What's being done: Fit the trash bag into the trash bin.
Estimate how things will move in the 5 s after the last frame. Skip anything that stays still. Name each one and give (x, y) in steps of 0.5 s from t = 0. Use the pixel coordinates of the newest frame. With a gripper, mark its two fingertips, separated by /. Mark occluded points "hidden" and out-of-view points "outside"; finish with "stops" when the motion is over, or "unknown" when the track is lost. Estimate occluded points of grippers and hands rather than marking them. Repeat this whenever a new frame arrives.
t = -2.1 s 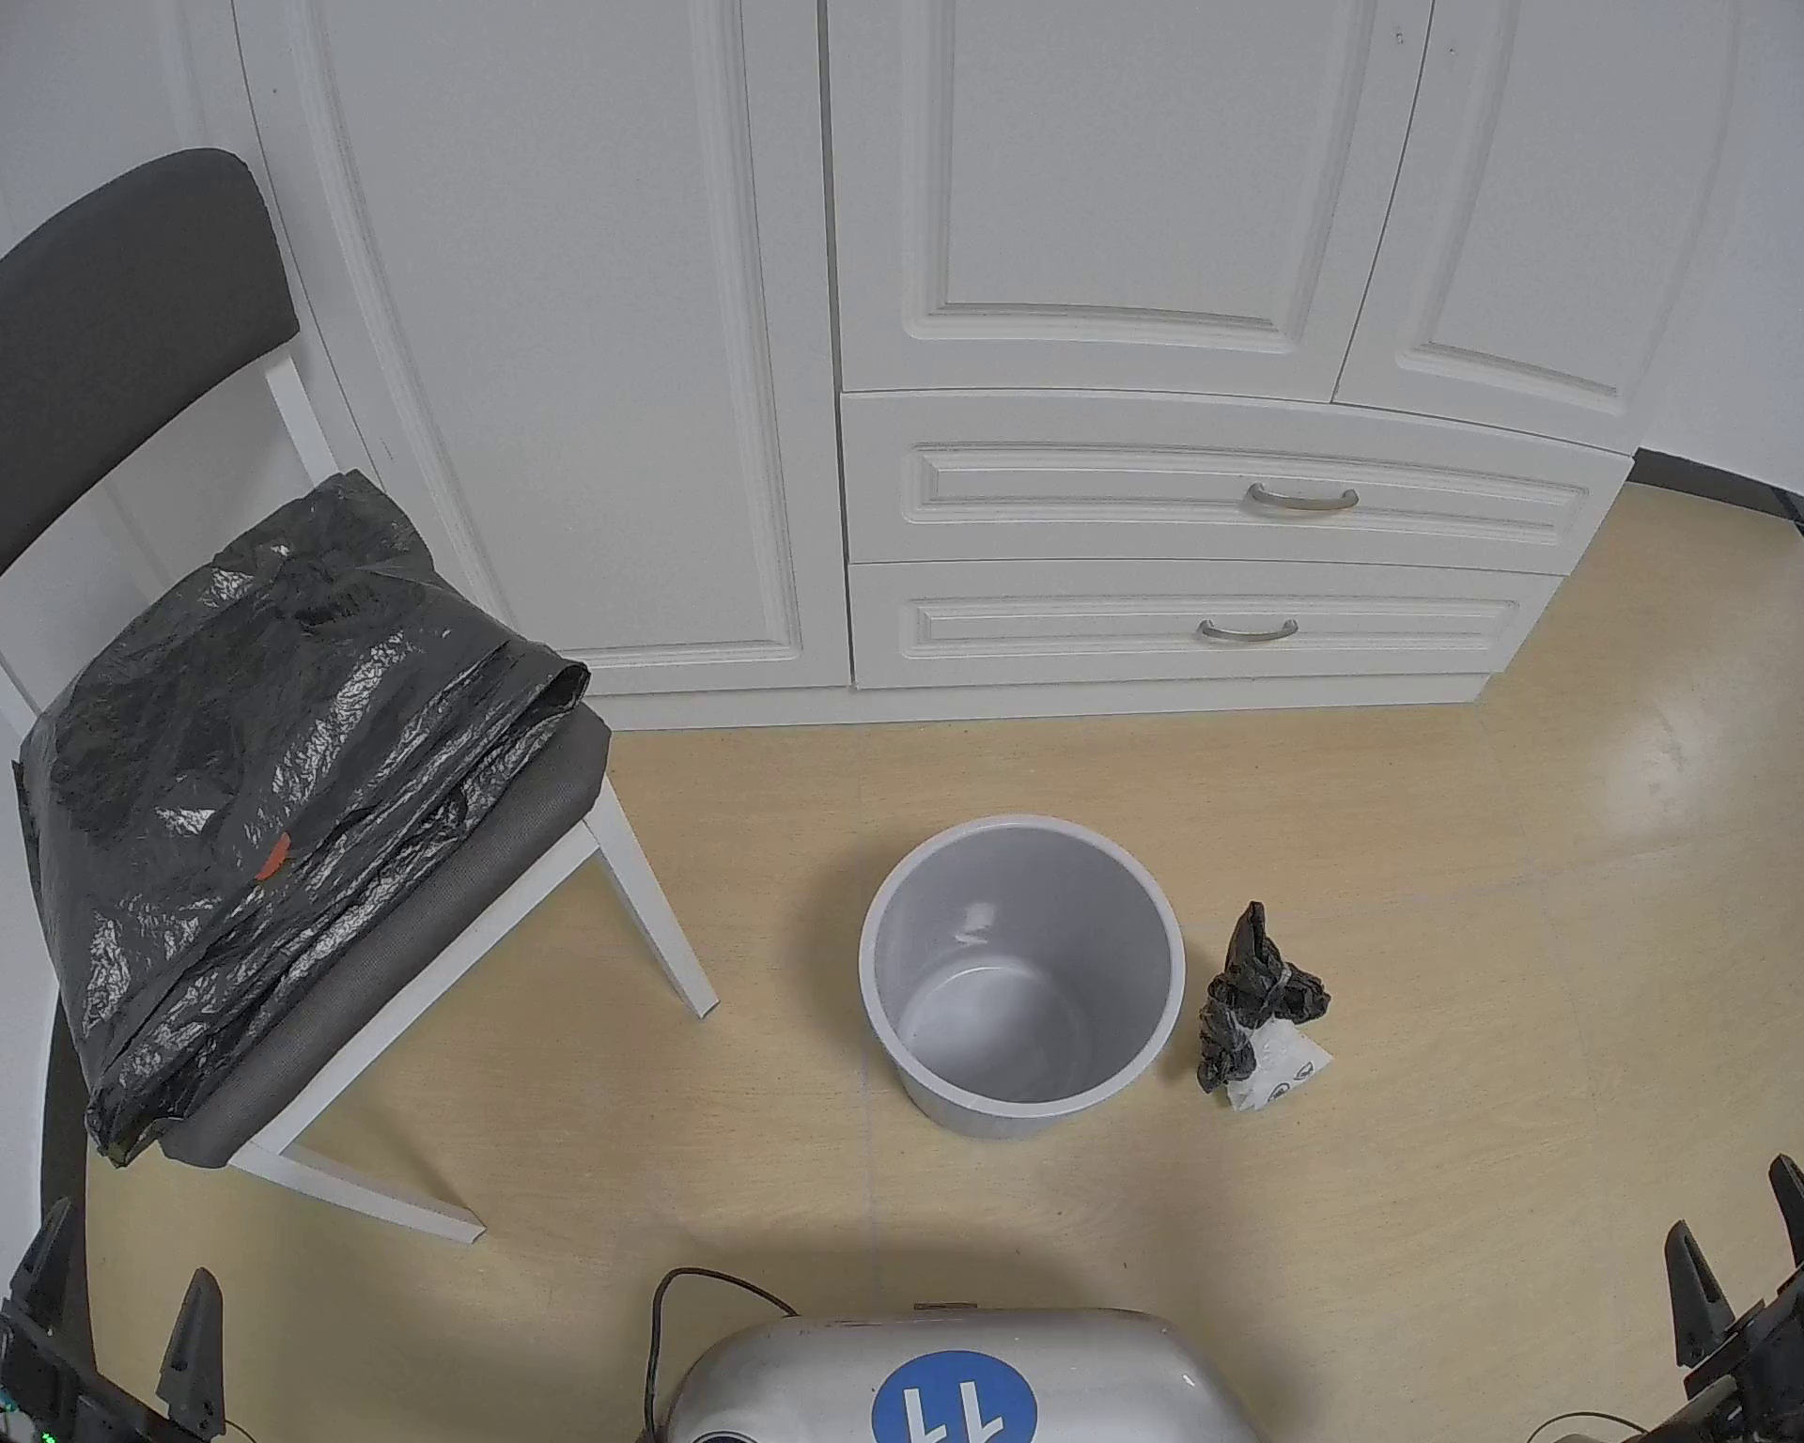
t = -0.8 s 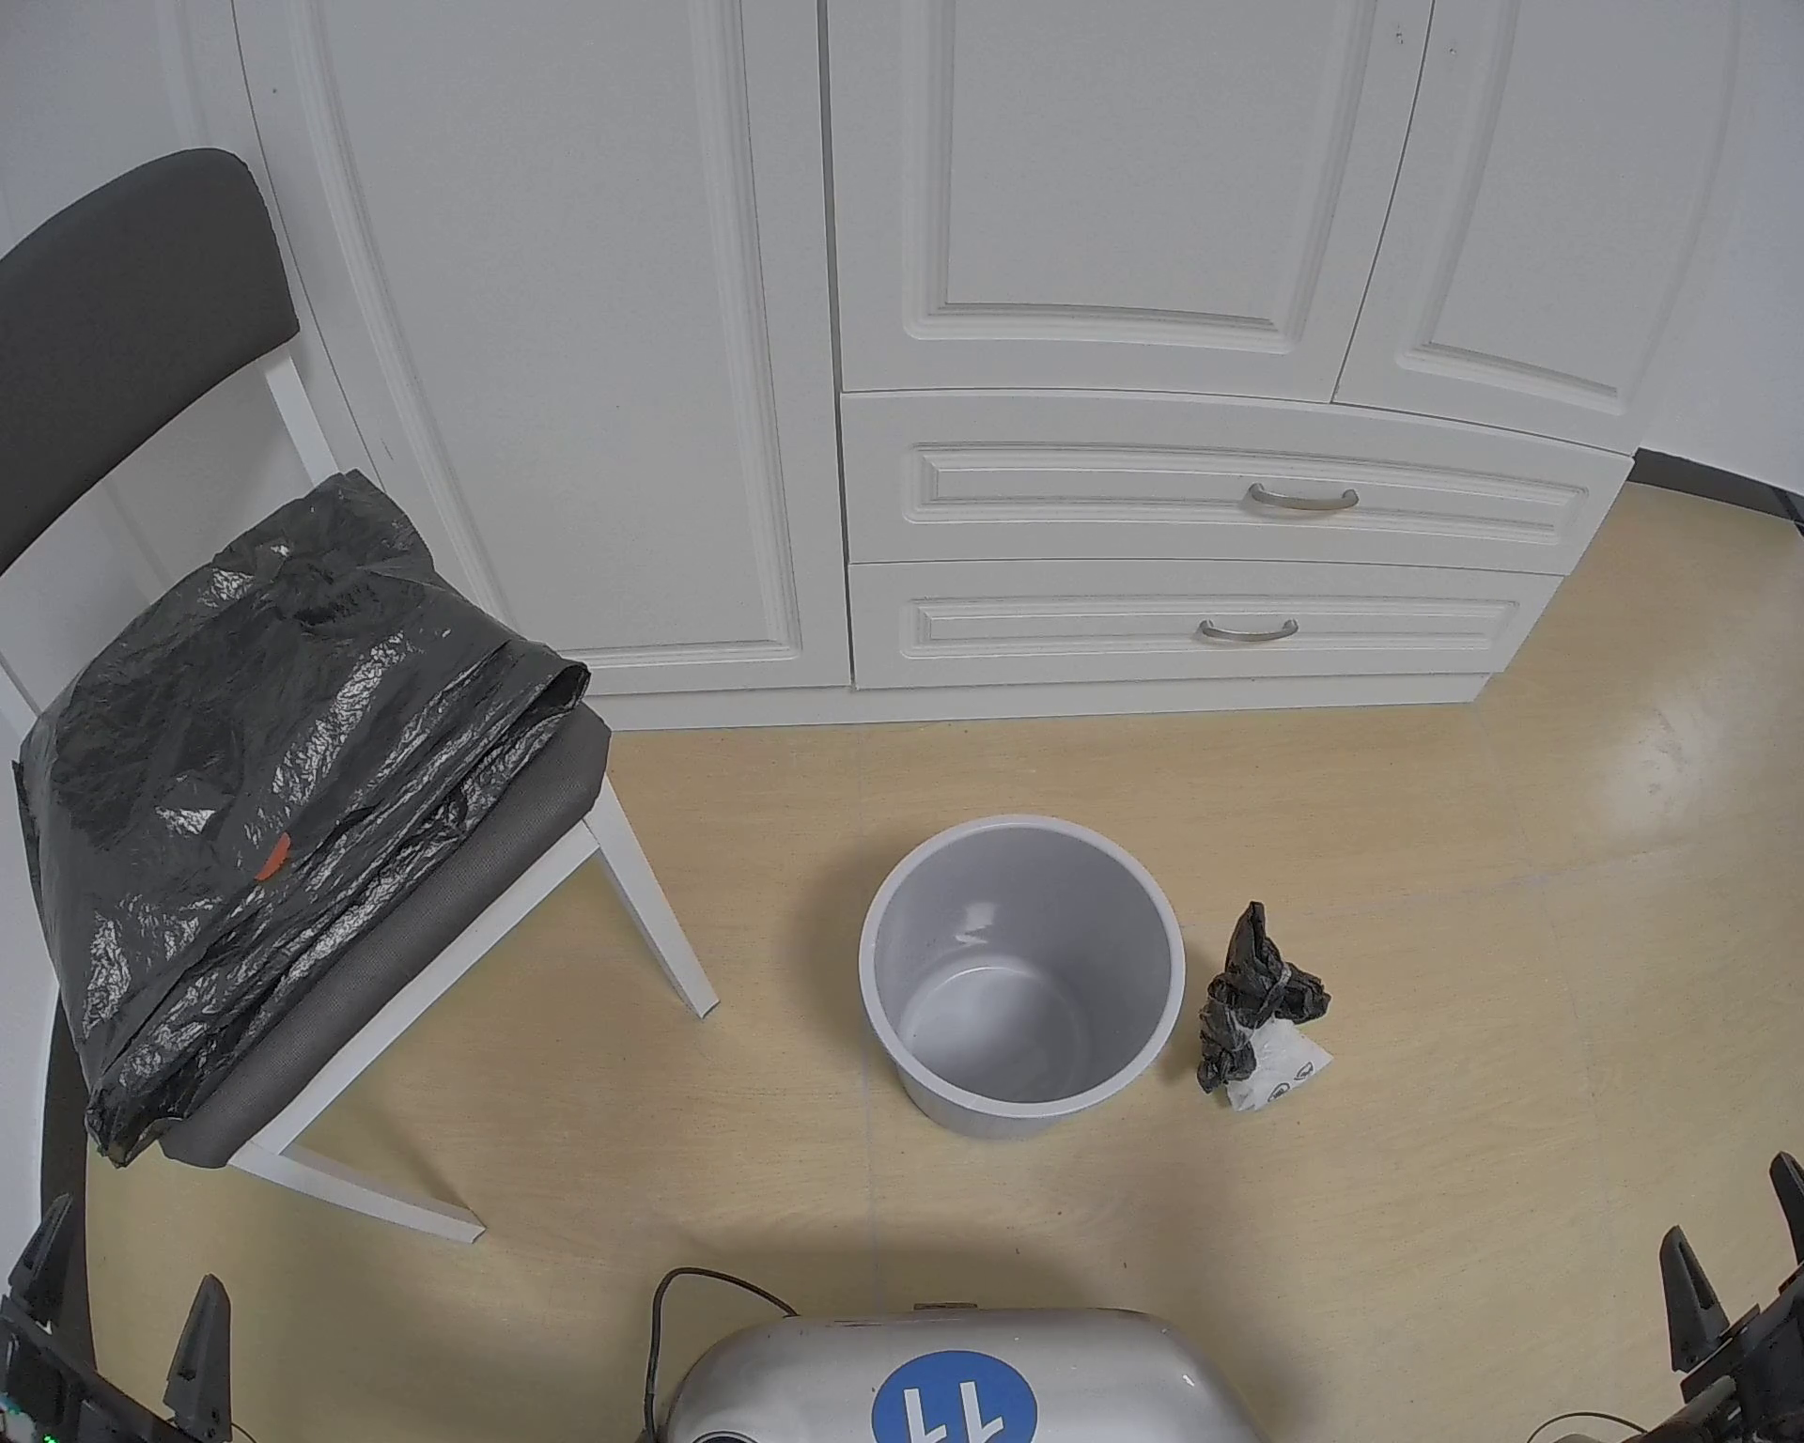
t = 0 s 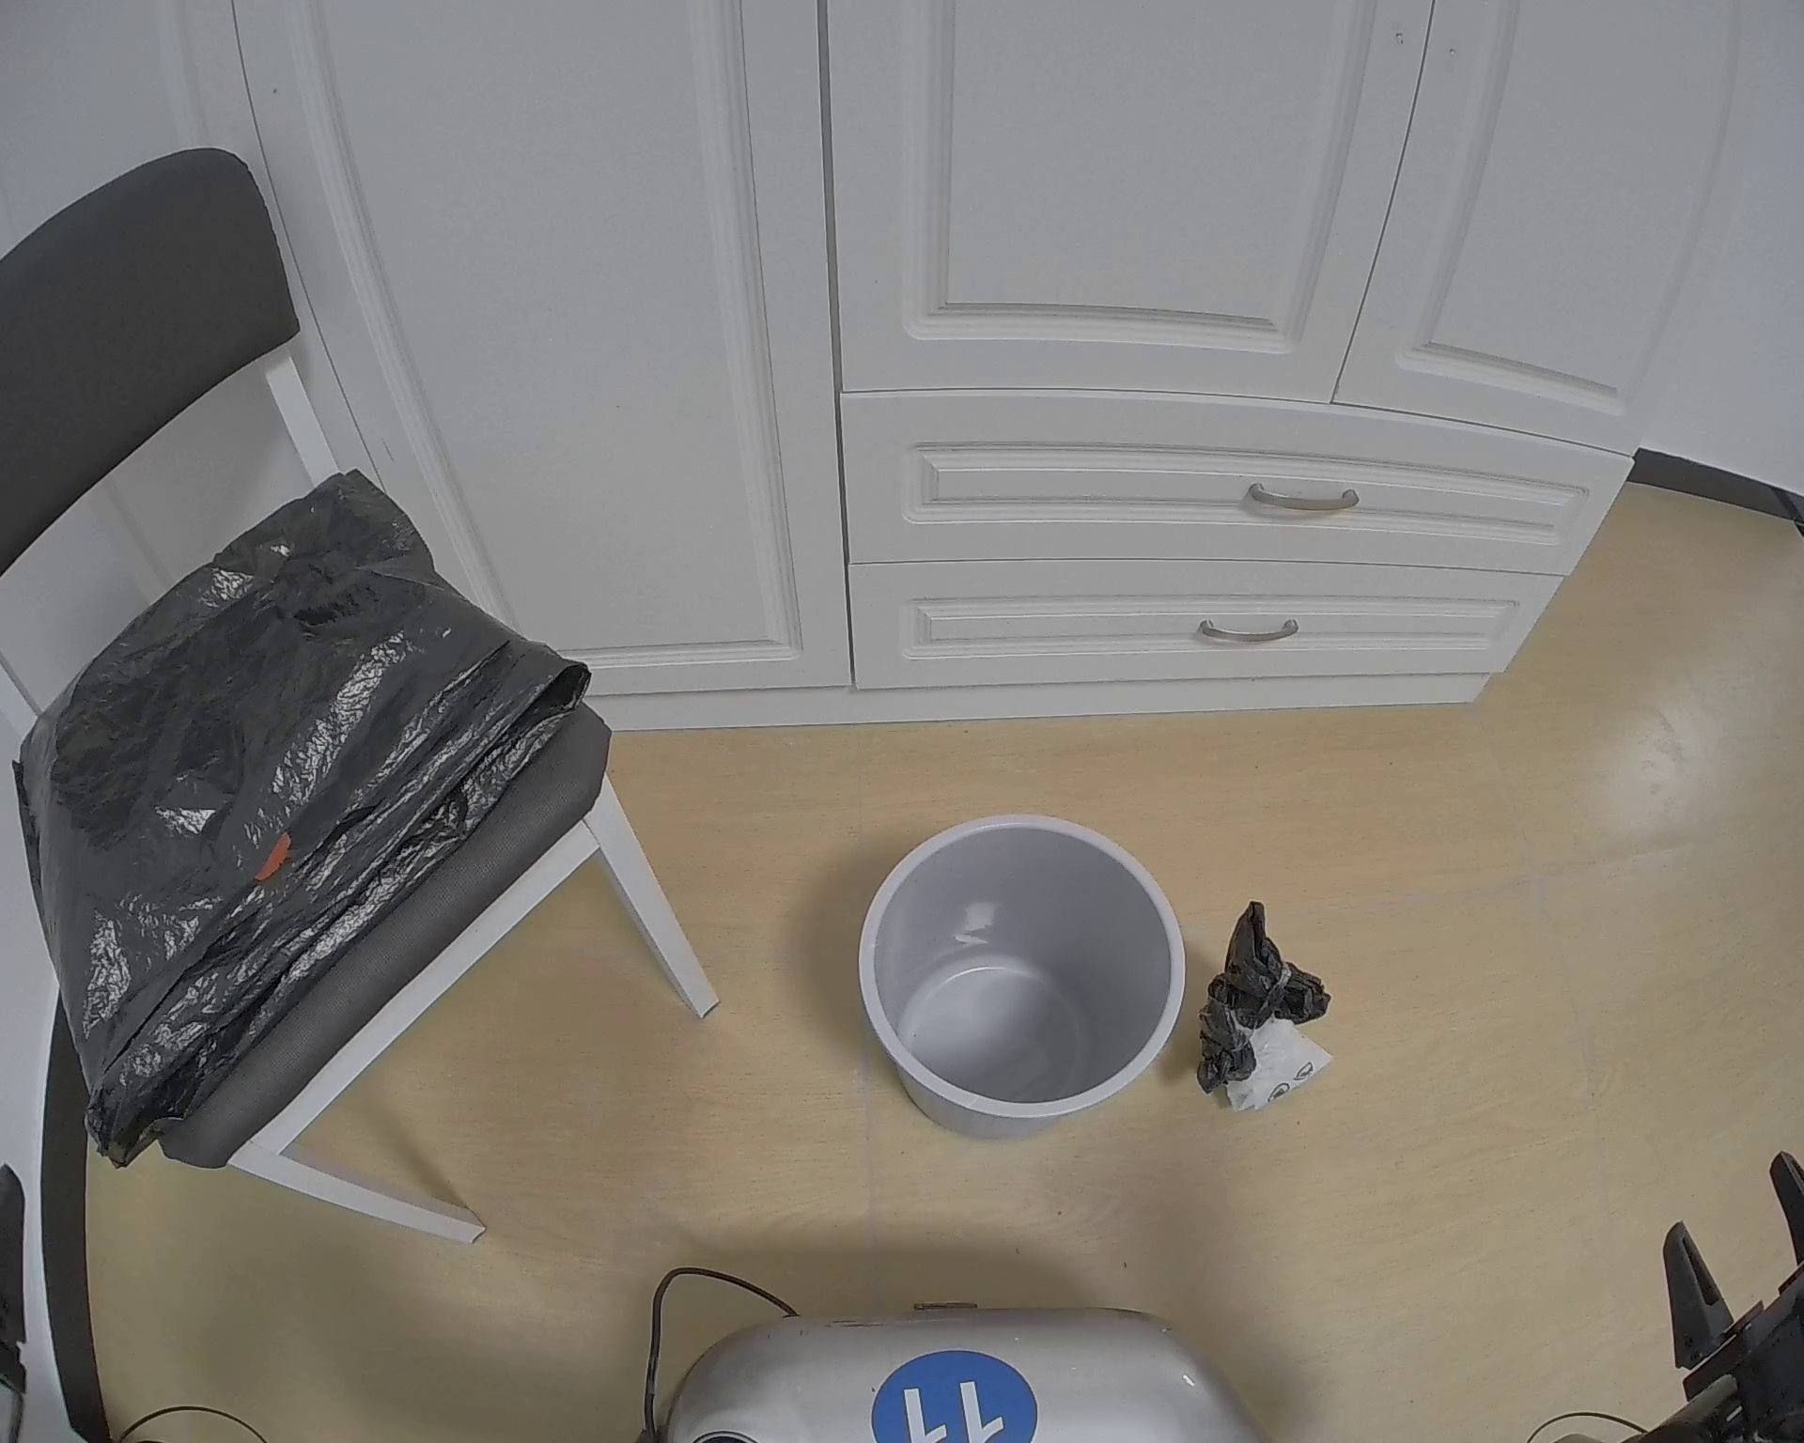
robot's left gripper: outside/(15, 1181) outside/(76, 1235) (39, 1075)/(190, 1172) (58, 1122)/(196, 1213) (13, 1067)/(137, 1141) (26, 1101)/(151, 1174) (8, 1056)/(126, 1124) (18, 1074)/(135, 1137) (23, 1055)/(134, 1081) (32, 1078)/(140, 1091) (29, 1041)/(130, 1045)
robot's right gripper: (1675, 1231)/(1774, 1164) (1801, 1135)/outside outside (1711, 887)/(1793, 850) (1672, 912)/(1758, 871) (1664, 921)/(1752, 879) (1663, 925)/(1751, 882) (1670, 924)/(1756, 878) (1680, 924)/(1764, 873) stops

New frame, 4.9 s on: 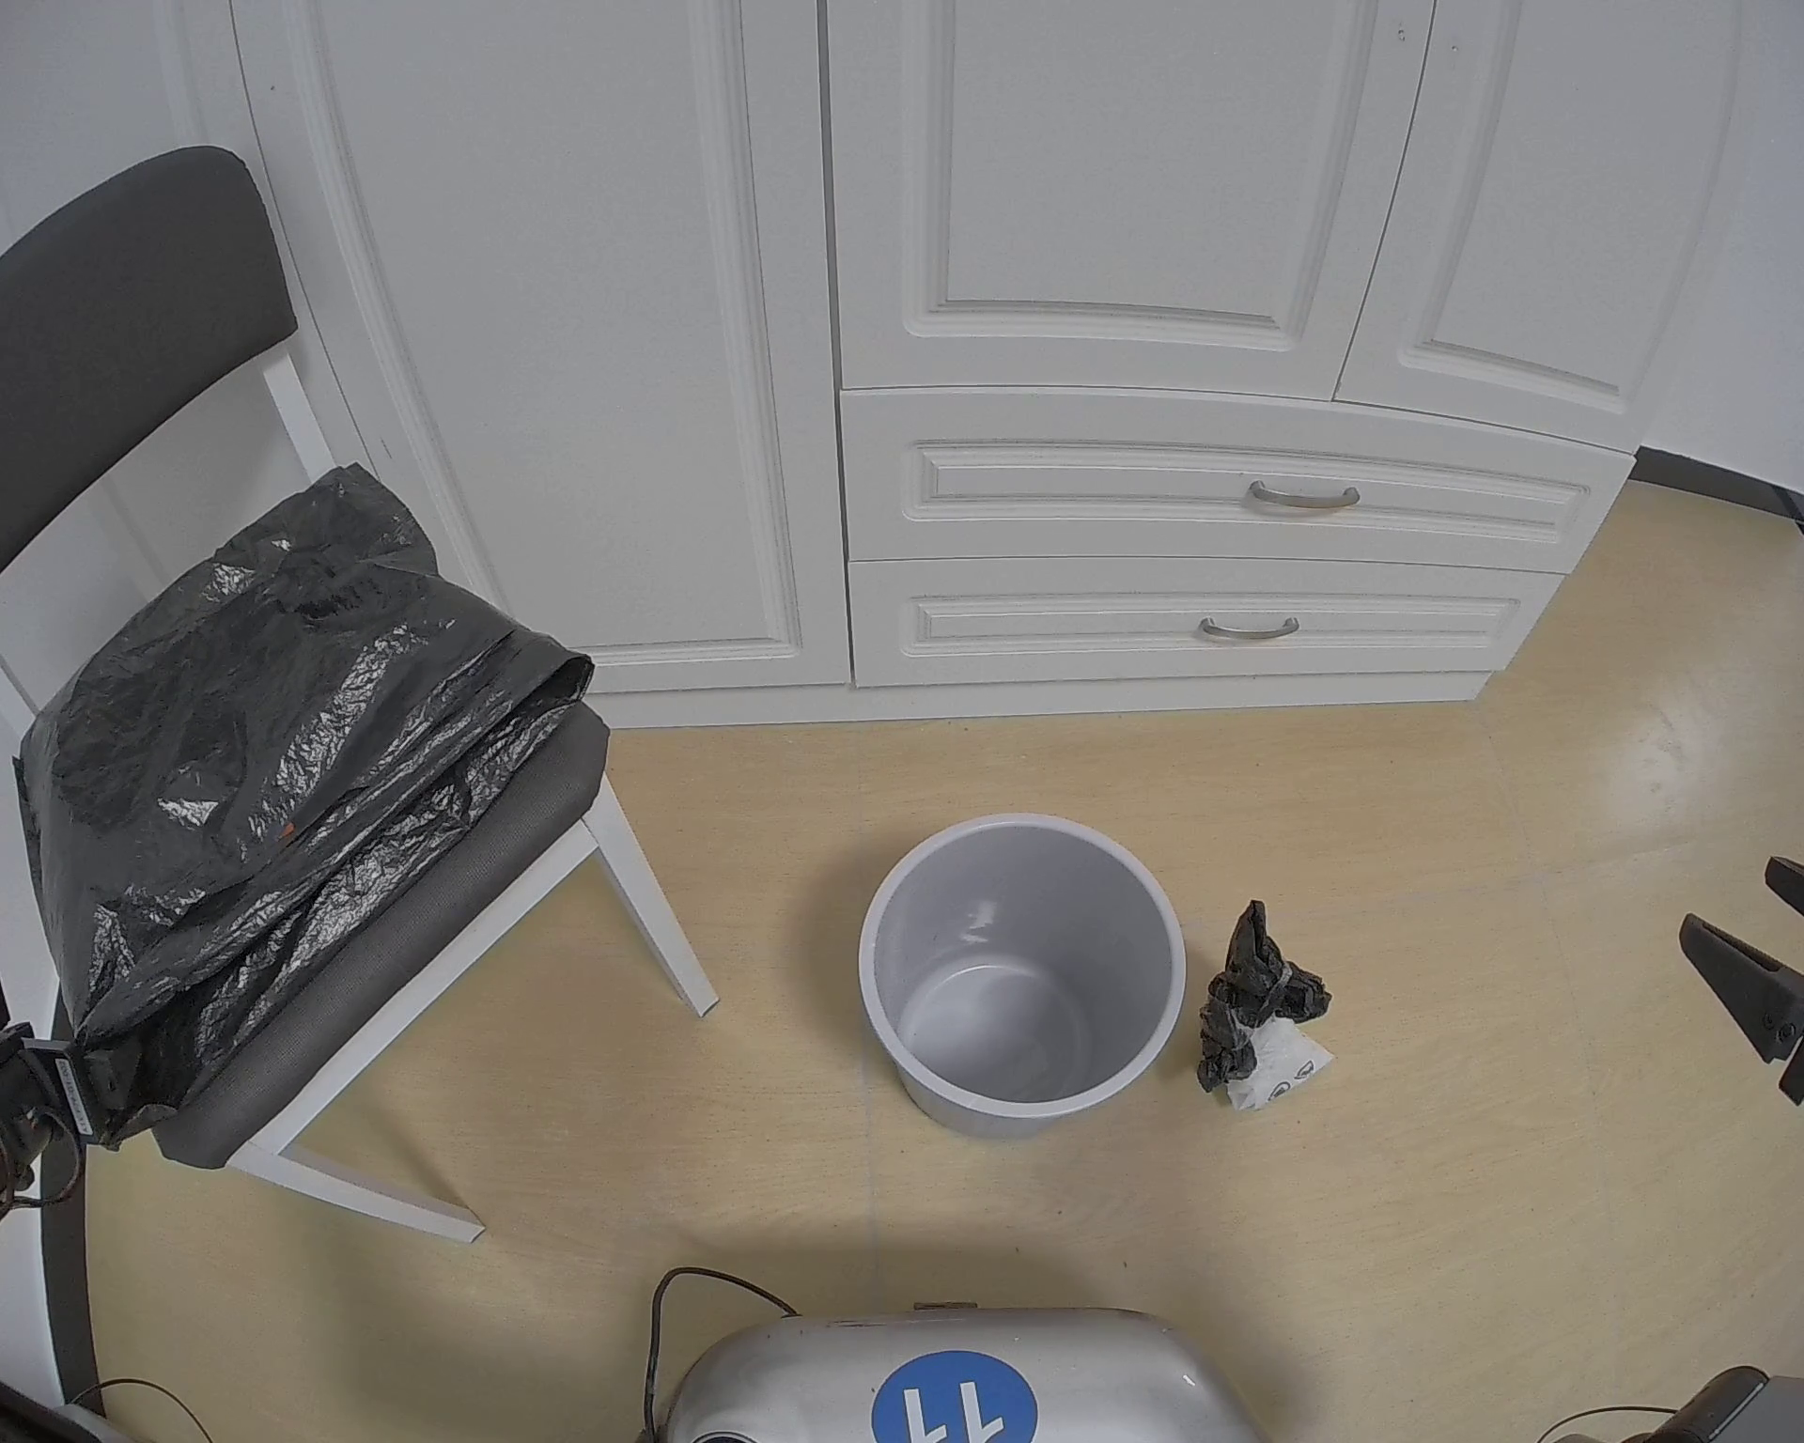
black plastic trash bag: (279, 784) (279, 781) (279, 779) (320, 762) (379, 757) (419, 784) (435, 808) (428, 810) (423, 775) (450, 781) (469, 811)
robot's left gripper: (32, 1040)/(133, 1045) (10, 1033)/(111, 1038) (63, 1036)/(68, 1036) (89, 938)/(94, 938) (69, 768)/(71, 769) outside outside outside (24, 451)/(18, 447) outside outside
robot's right gripper: (1690, 926)/(1770, 870) (1693, 925)/(1772, 869) (1687, 934)/(1767, 878) (1664, 967)/(1747, 896) (1631, 1024)/(1714, 929) (1614, 1052)/(1695, 952) (1543, 929)/(1641, 897) (1300, 1006)/(1445, 954) (985, 1055)/(1171, 1024) (843, 984)/(1023, 1007) (806, 942)/(967, 987)

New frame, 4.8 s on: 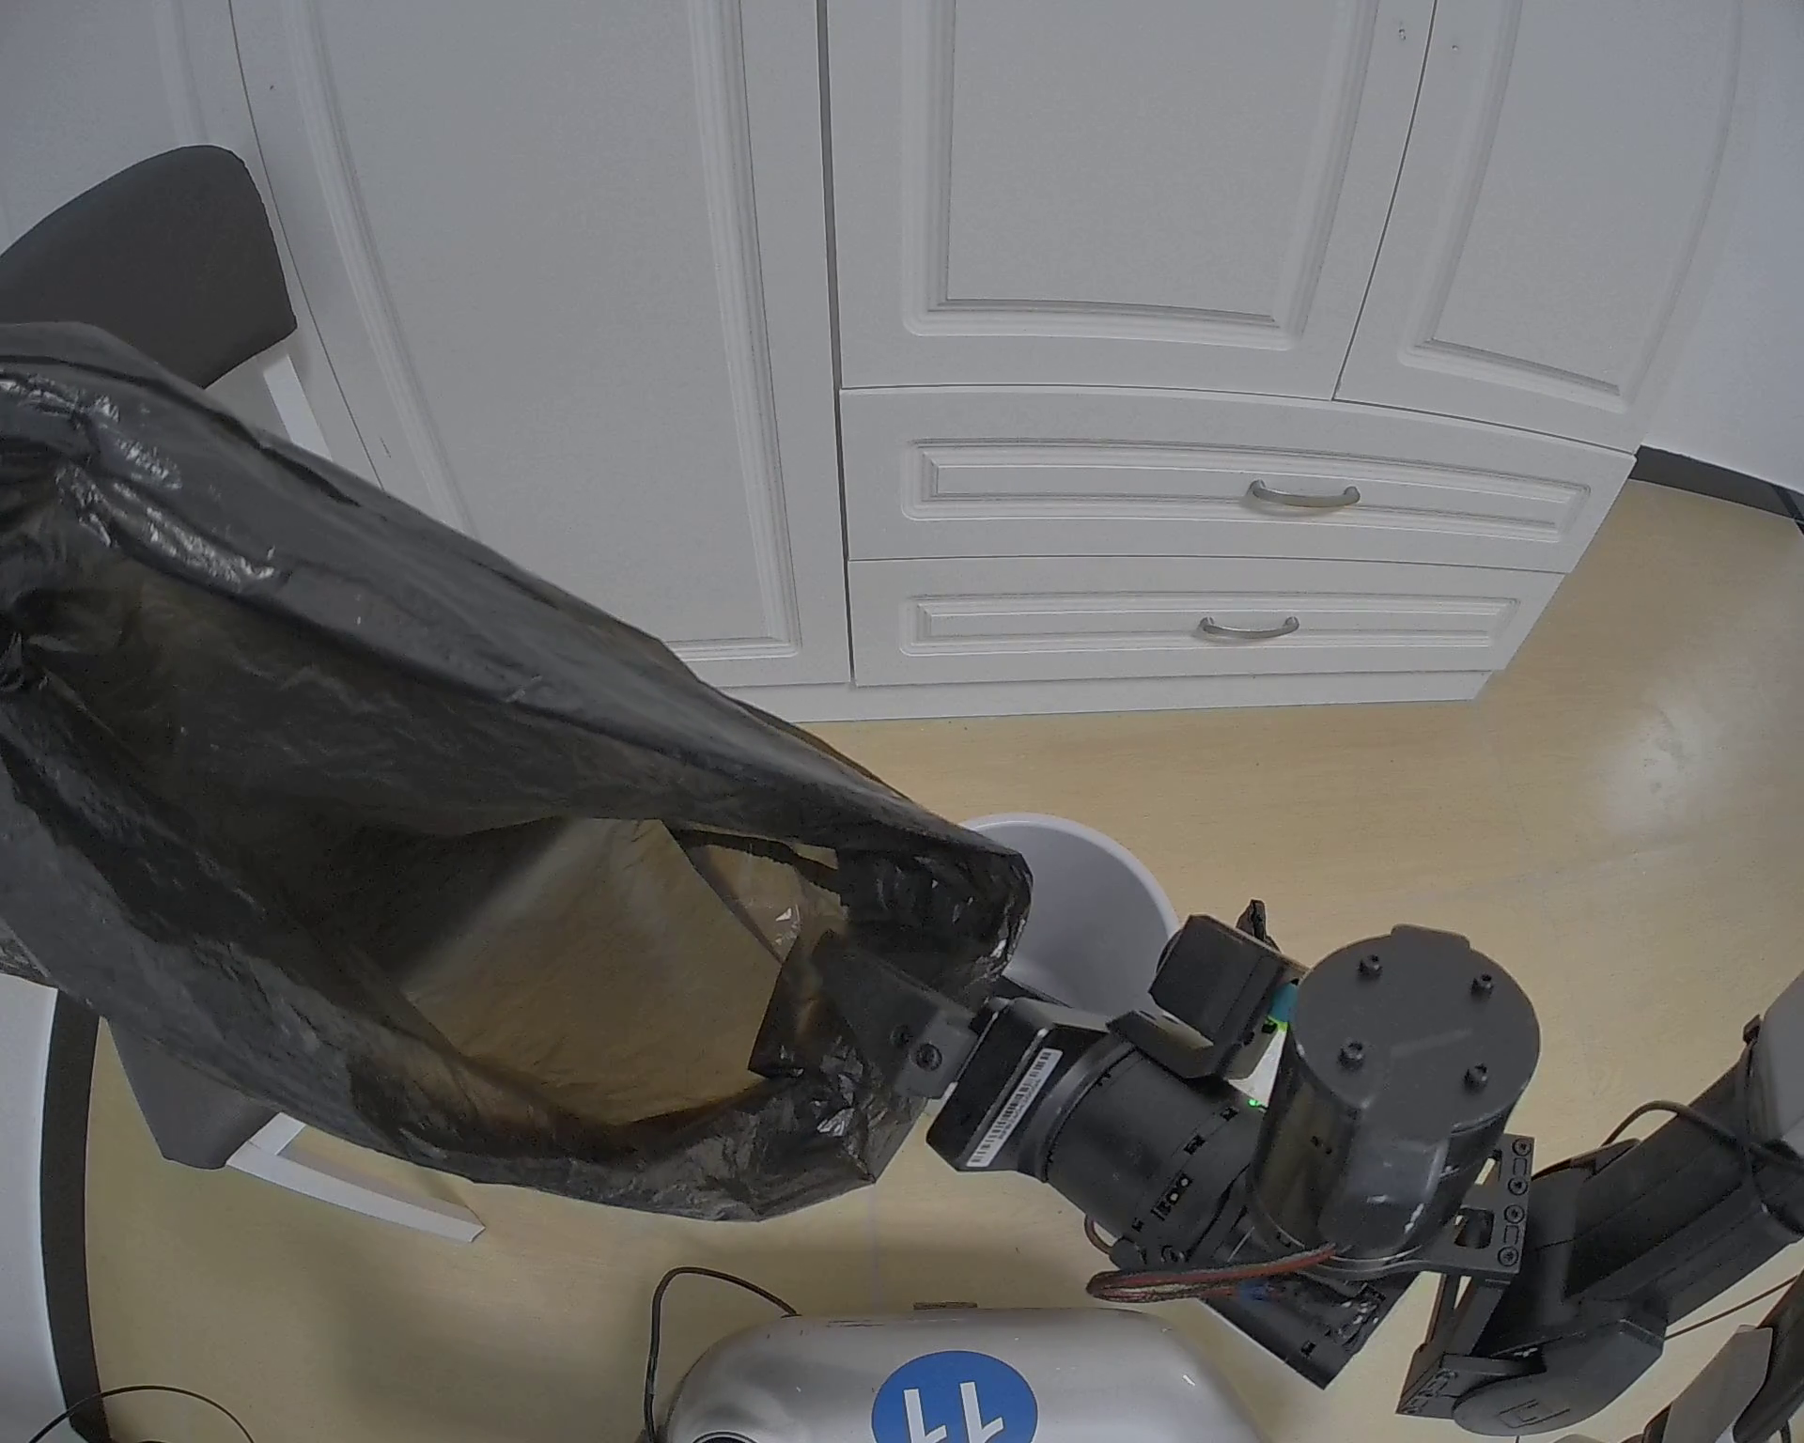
black plastic trash bag: (465, 803) (474, 824) (482, 840) (606, 796) (761, 776) (930, 830) (1017, 901) (1122, 877) (1212, 831) (1201, 938) (1182, 987)
robot's left gripper: outside outside outside outside (211, 707)/(211, 711) (469, 776)/(477, 777) (590, 827)/(599, 829) (739, 723)/(750, 724) (925, 664)/(936, 665) (955, 843)/(965, 846) (993, 990)/(1001, 994)
robot's right gripper: (827, 943)/(994, 985) (796, 970)/(958, 1008) (824, 969)/(948, 996) (942, 917)/(951, 918) (1248, 663)/(1256, 666) (1333, 689)/(1340, 691) (1403, 841)/(1412, 838) (1464, 811)/(1473, 807) (1516, 754)/(1523, 751) (1447, 875)/(1454, 871) (1387, 940)/(1394, 935)

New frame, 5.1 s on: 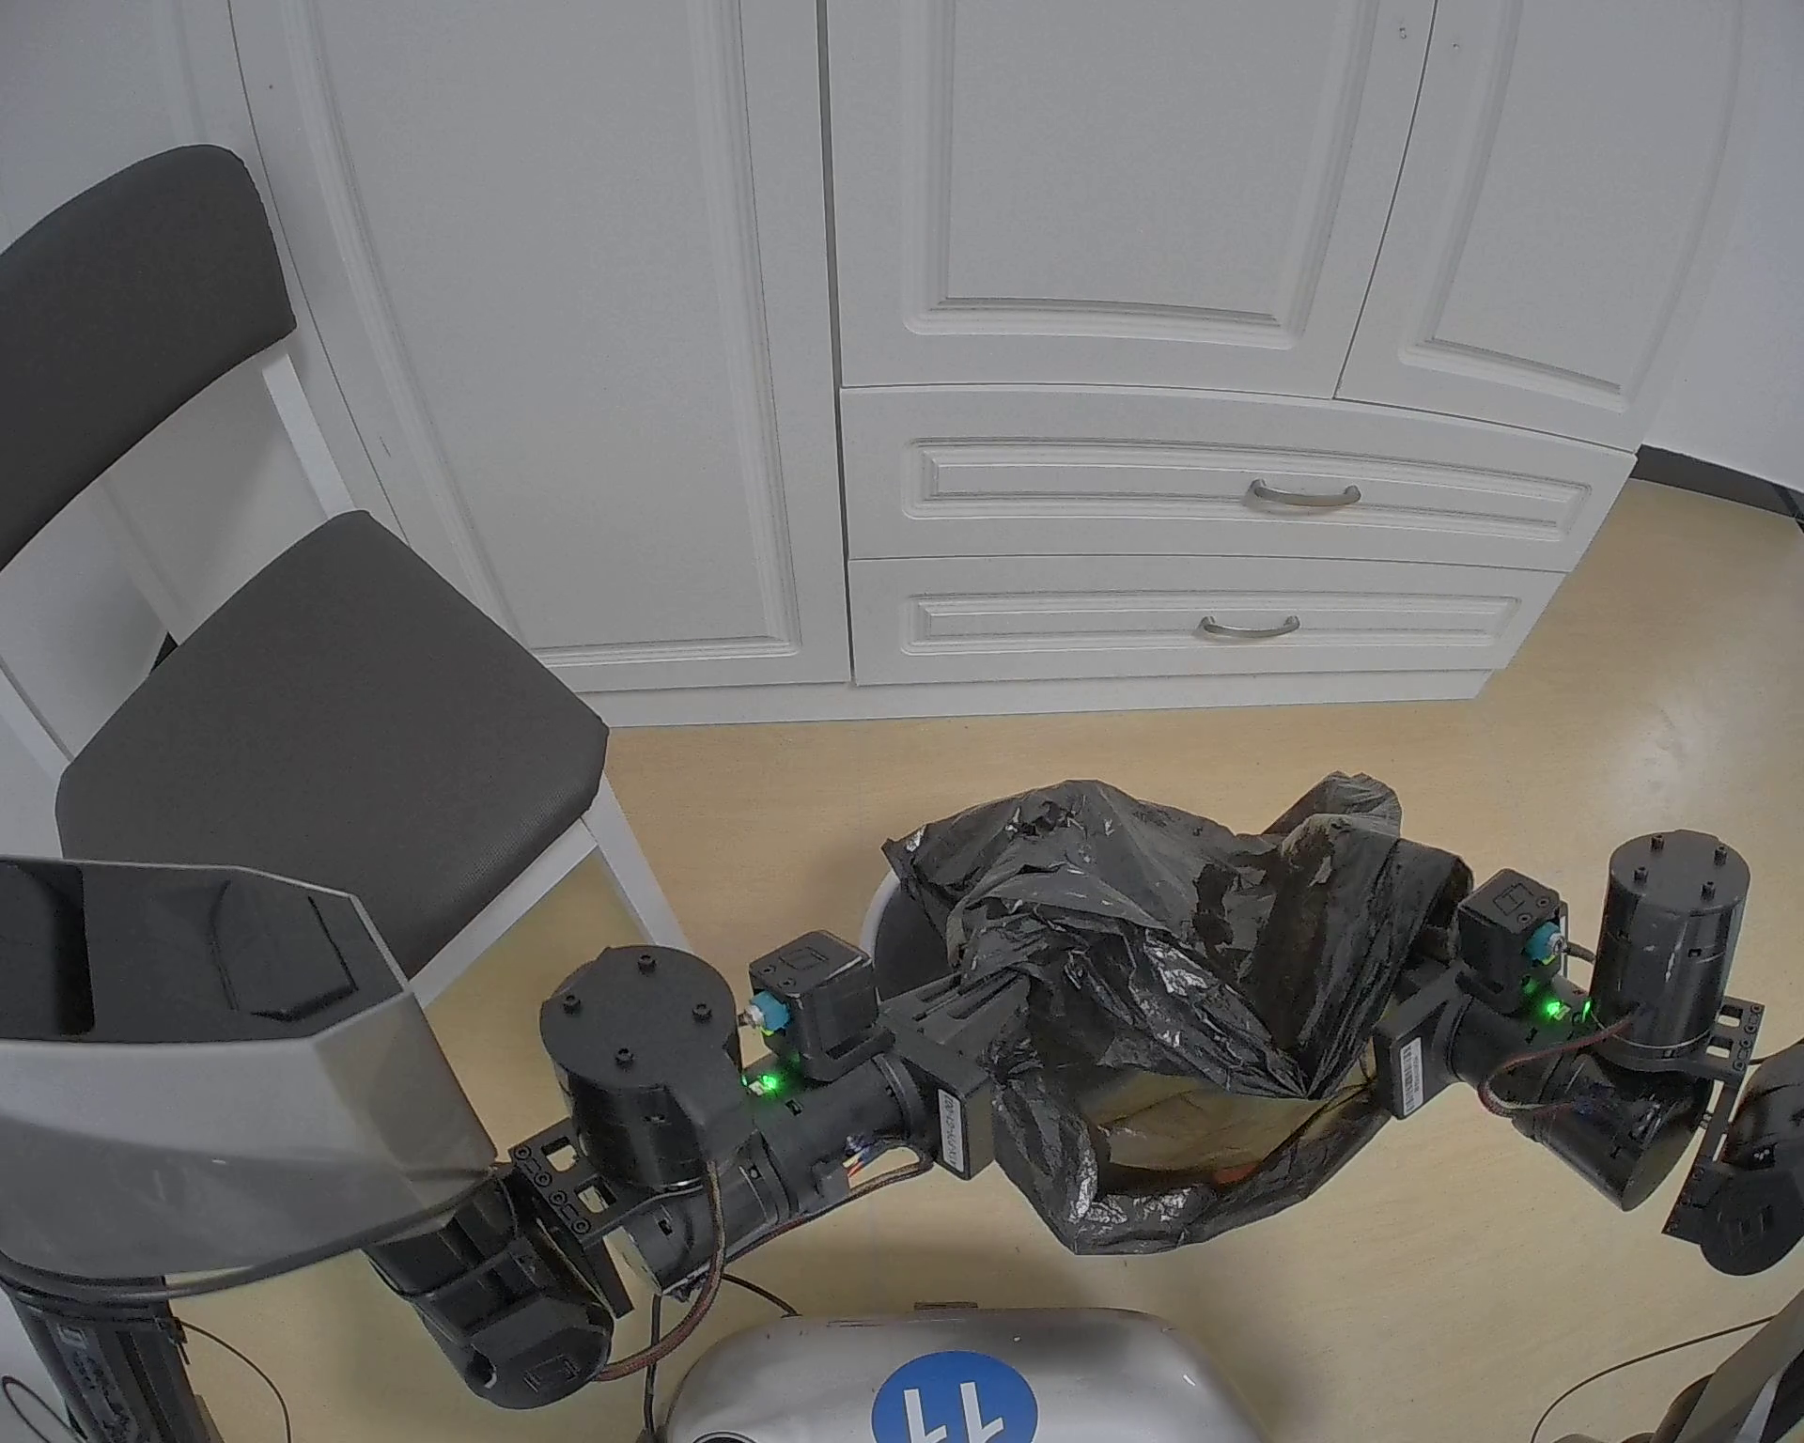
black plastic trash bag: (1178, 992) (1142, 998) (1105, 1003) (1086, 967) (1073, 949) (1067, 933) (1061, 917) (1060, 916) (1065, 913) (1065, 888) (1118, 928)
robot's left gripper: (1010, 979)/(1019, 983) (1079, 1030)/(1087, 1034) (1108, 1053)/(1117, 1056) (1059, 1067)/(1163, 1103) (1052, 1073)/(1211, 1122) (1070, 1027)/(1234, 1047) (1087, 1018)/(1216, 1029) (1144, 1028)/(1152, 1029) (1140, 1022)/(1148, 1022) (1120, 979)/(1129, 980) (1167, 980)/(1175, 985)
robot's right gripper: (1369, 934)/(1376, 929) (1224, 954)/(1232, 950) (1157, 975)/(1165, 974) (1135, 880)/(1143, 881) (1095, 886)/(1103, 888) (1047, 895)/(1055, 898) (1043, 896)/(1052, 899) (1046, 895)/(1055, 897) (1053, 876)/(1128, 888) (1114, 826)/(1285, 837) (1270, 741)/(1424, 754)

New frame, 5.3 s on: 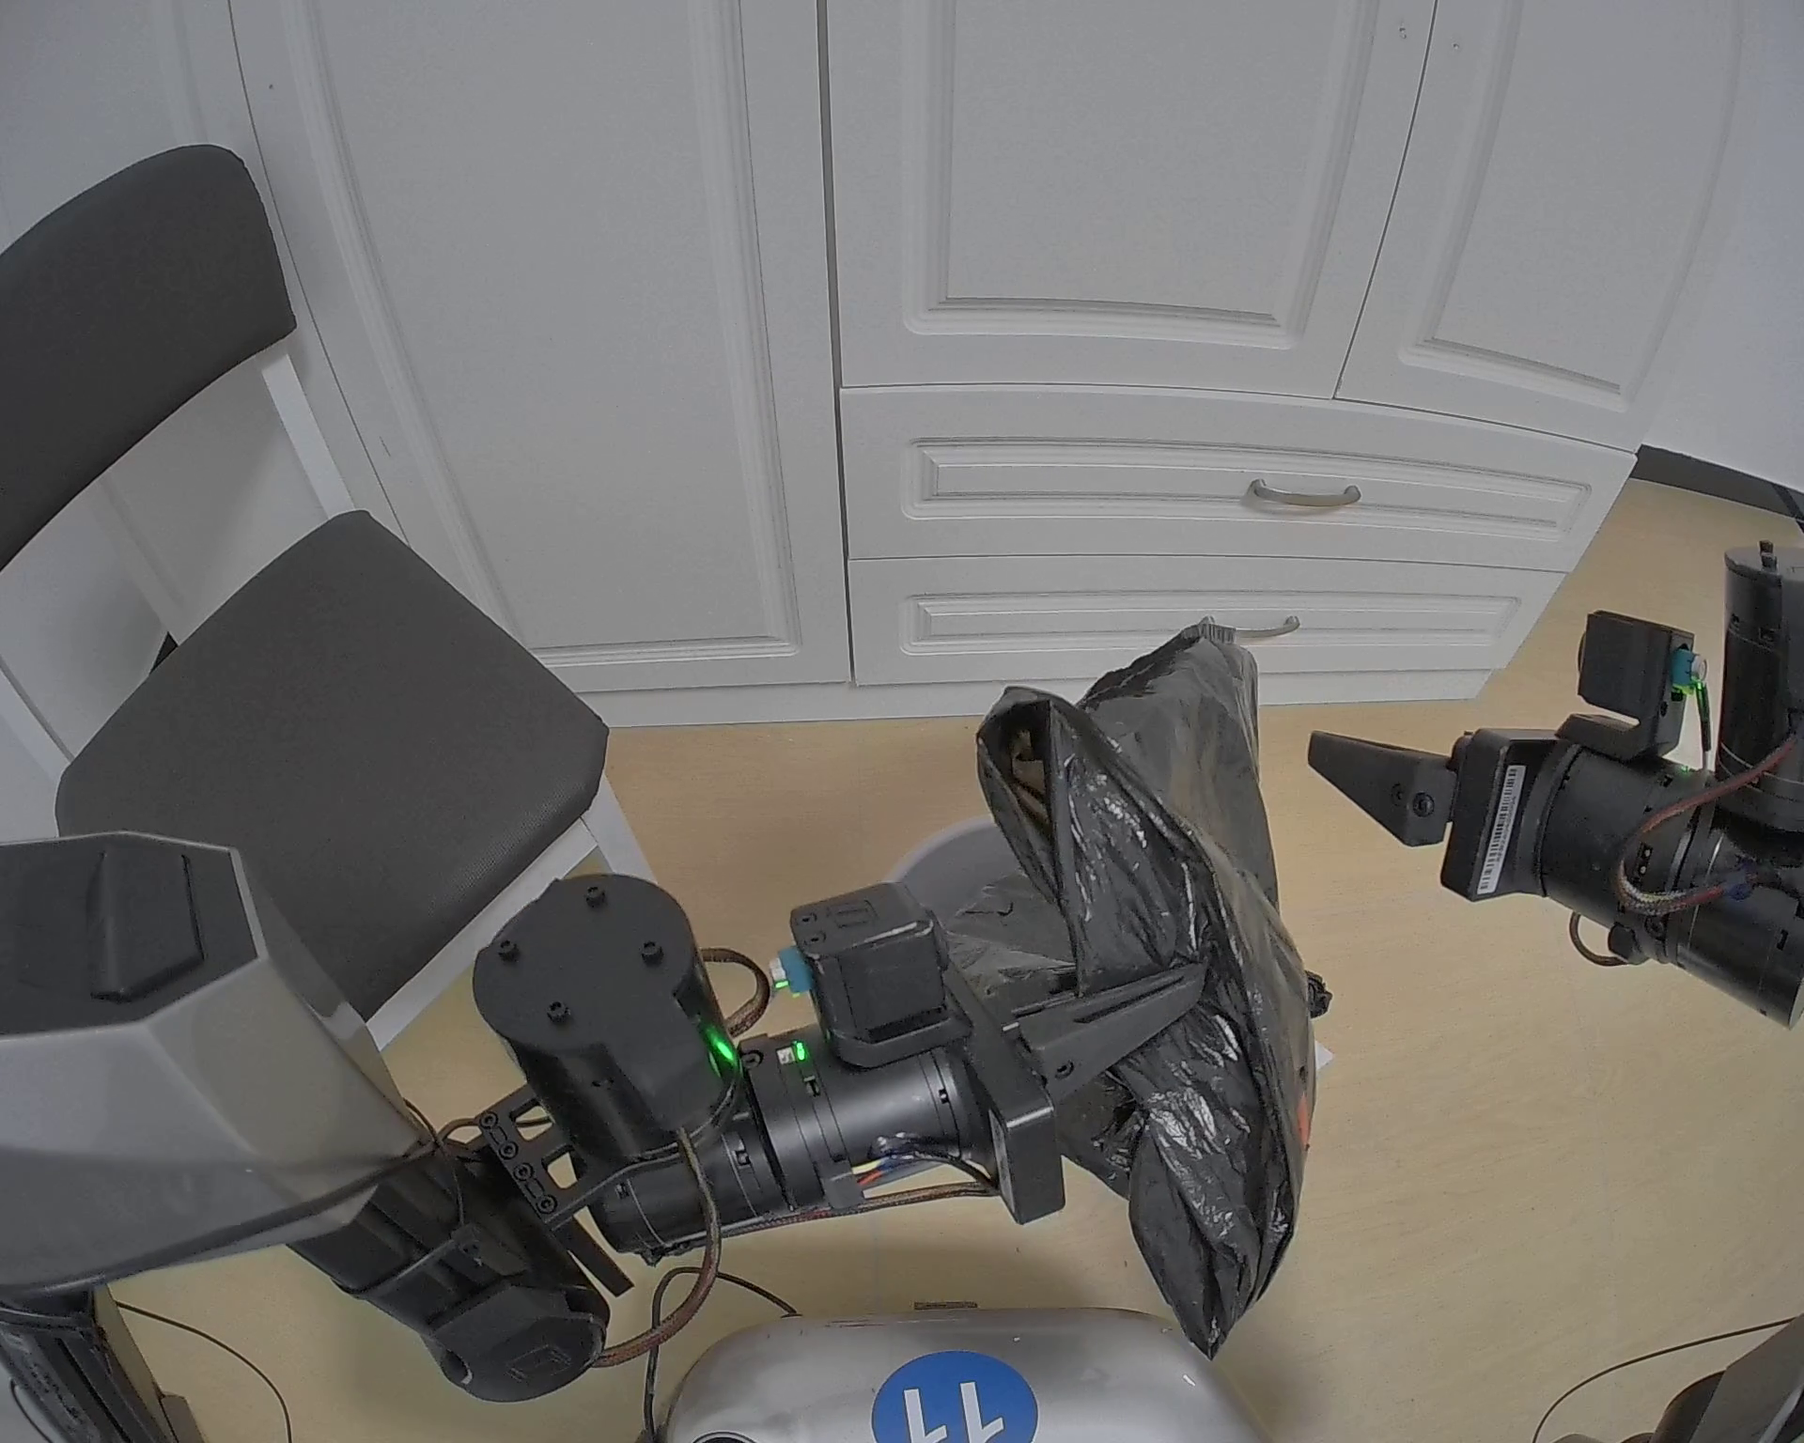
black plastic trash bag: (1150, 953) (1206, 874) (1123, 924) (1019, 1003) (982, 1040) (936, 1088) (925, 1082) (937, 1073) (959, 1028) (989, 943) (1001, 936)
robot's left gripper: (1183, 980)/(1190, 987) (1233, 904)/(1239, 912) (1085, 1018)/(1090, 1025) (936, 1087)/(941, 1092) (872, 1125)/(877, 1131) (864, 1121)/(868, 1127) (859, 1085)/(864, 1090) (877, 1083)/(882, 1088) (901, 1035)/(906, 1038) (940, 847)/(946, 846) (985, 878)/(992, 878)
robot's right gripper: (1323, 743)/(1469, 742) (1475, 705)/(1481, 706) (1445, 717)/(1451, 718) (1313, 704)/(1320, 706) (1215, 747)/(1220, 750) (1059, 951)/(1065, 952) (993, 1028)/(999, 1030) (1008, 1006)/(1014, 1008) (1075, 916)/(1080, 919) (1168, 760)/(1174, 763) (1199, 717)/(1204, 721)

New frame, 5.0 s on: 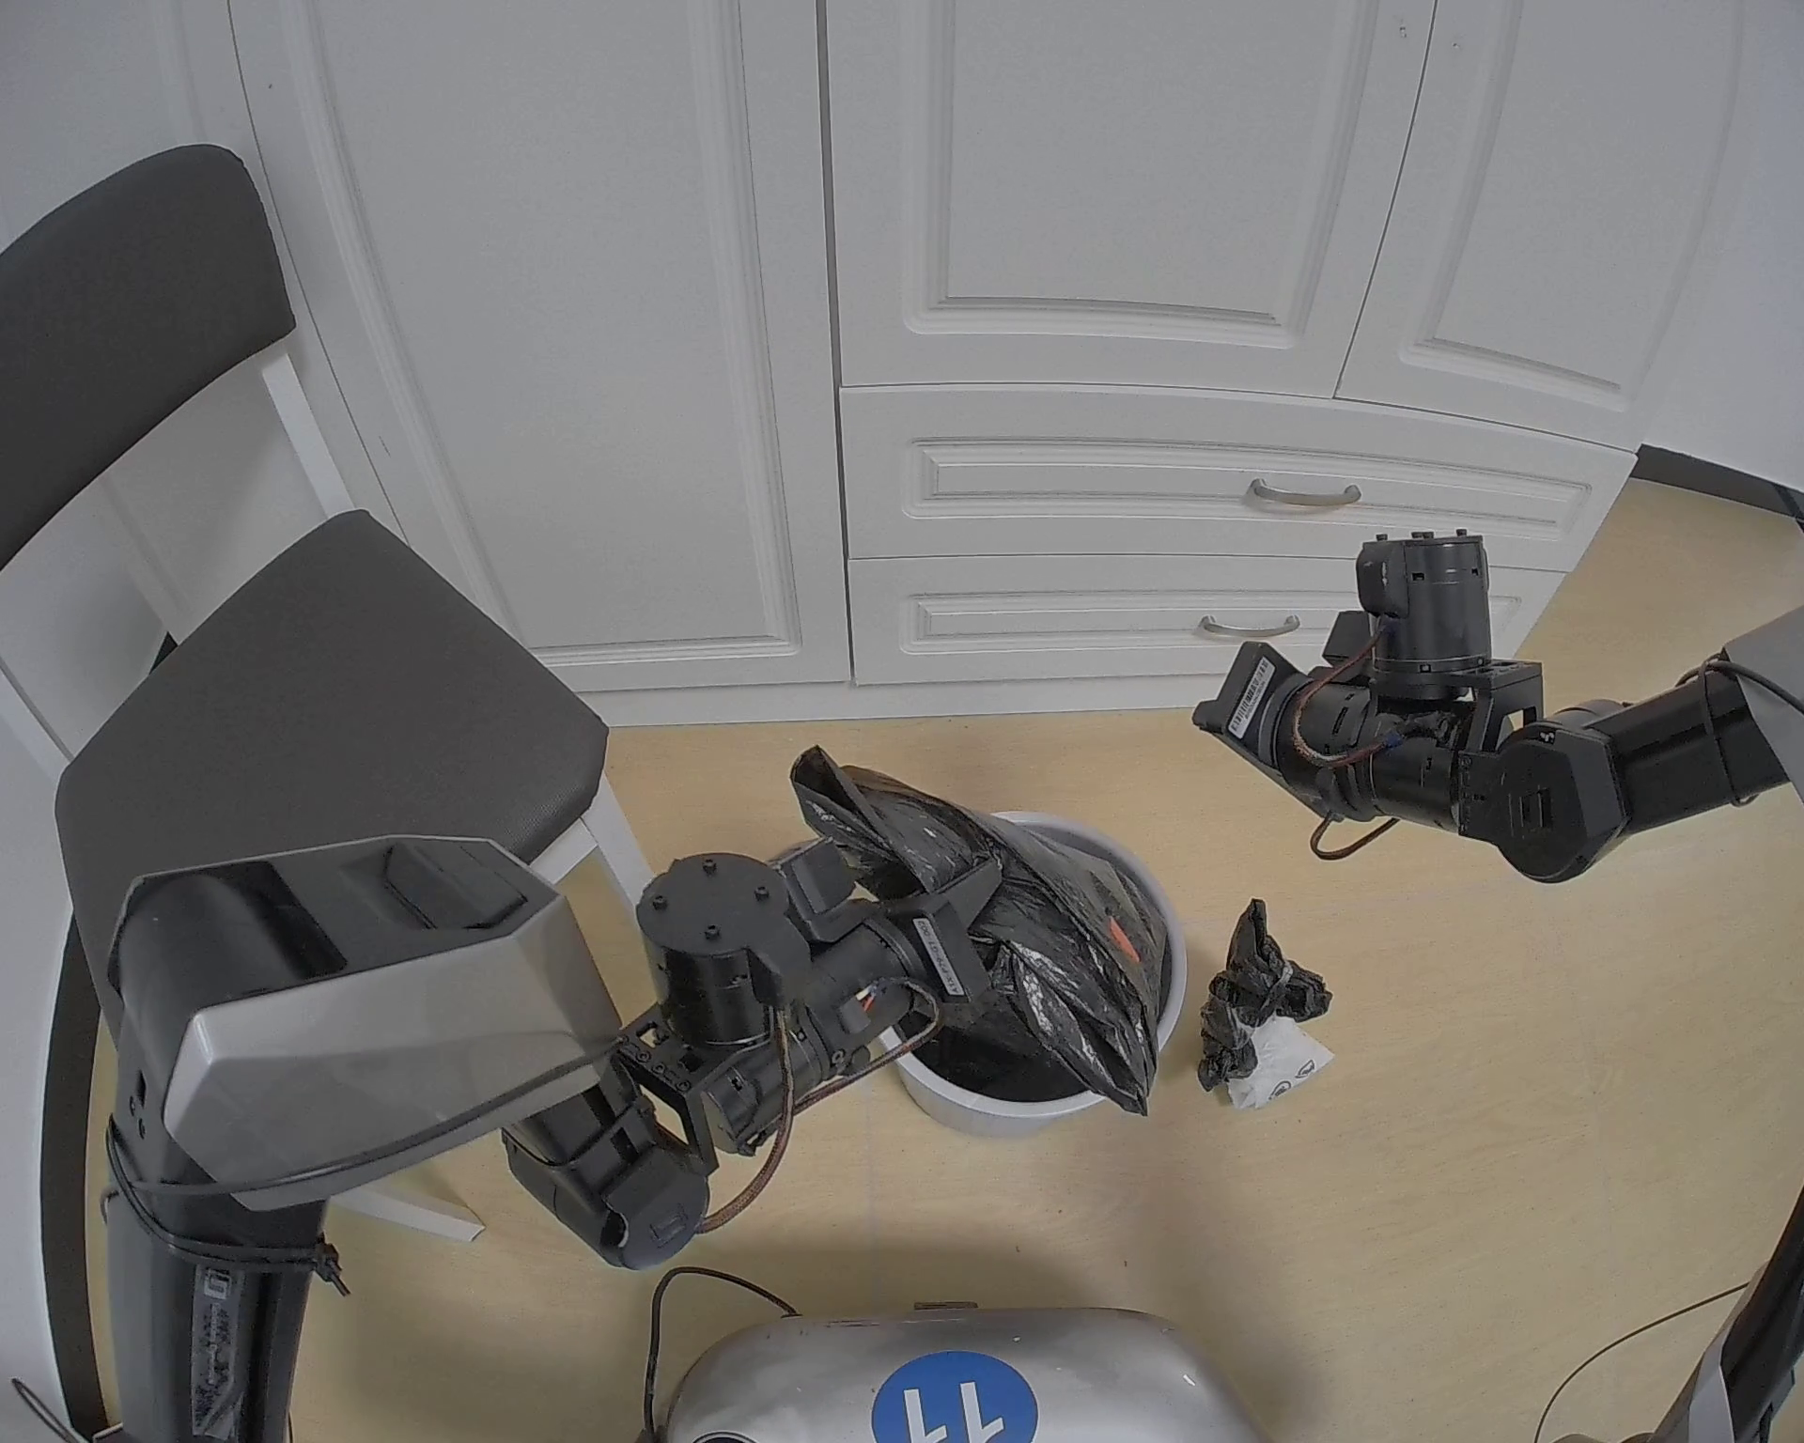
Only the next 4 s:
robot's left gripper: (985, 878)/(992, 878) (962, 883)/(1044, 873) (936, 946)/(1081, 999) (831, 990)/(980, 1051) (818, 975)/(965, 1027) (817, 978)/(963, 1031) (812, 975)/(958, 1026) (825, 967)/(968, 1017) (825, 966)/(968, 1014)
robot's right gripper: (1199, 717)/(1204, 721) (1210, 705)/(1216, 709) (1208, 761)/(1214, 763) (1161, 891)/(1167, 891) (1079, 942)/(1137, 933) (1063, 942)/(1195, 925) (1073, 971)/(1198, 953) (1125, 936)/(1132, 935) (1138, 865)/(1145, 865)

